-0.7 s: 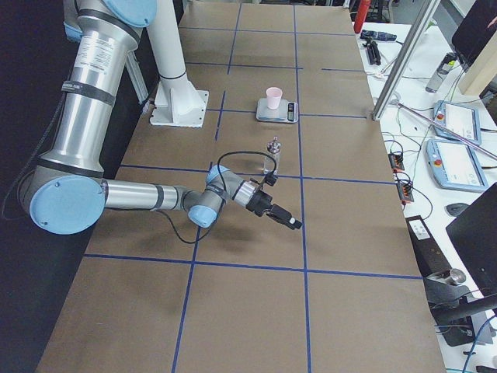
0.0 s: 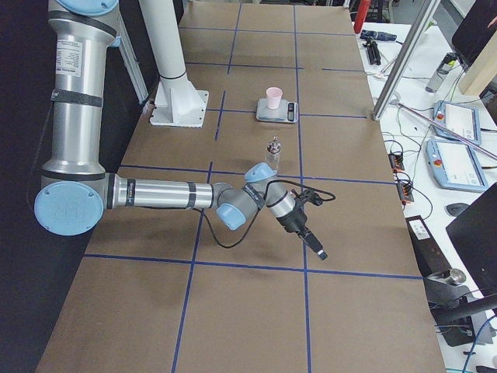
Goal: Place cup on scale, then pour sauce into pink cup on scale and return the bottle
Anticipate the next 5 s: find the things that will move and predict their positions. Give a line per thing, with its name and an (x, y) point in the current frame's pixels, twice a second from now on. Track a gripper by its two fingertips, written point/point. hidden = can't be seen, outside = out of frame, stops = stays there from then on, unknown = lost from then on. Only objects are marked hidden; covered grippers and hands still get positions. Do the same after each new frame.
robot's right gripper: (313, 247)/(324, 257) (307, 260)/(317, 274) (298, 275)/(306, 294) (278, 261)/(280, 287) (275, 249)/(270, 276) (267, 252)/(261, 281) (265, 255)/(259, 284) stops

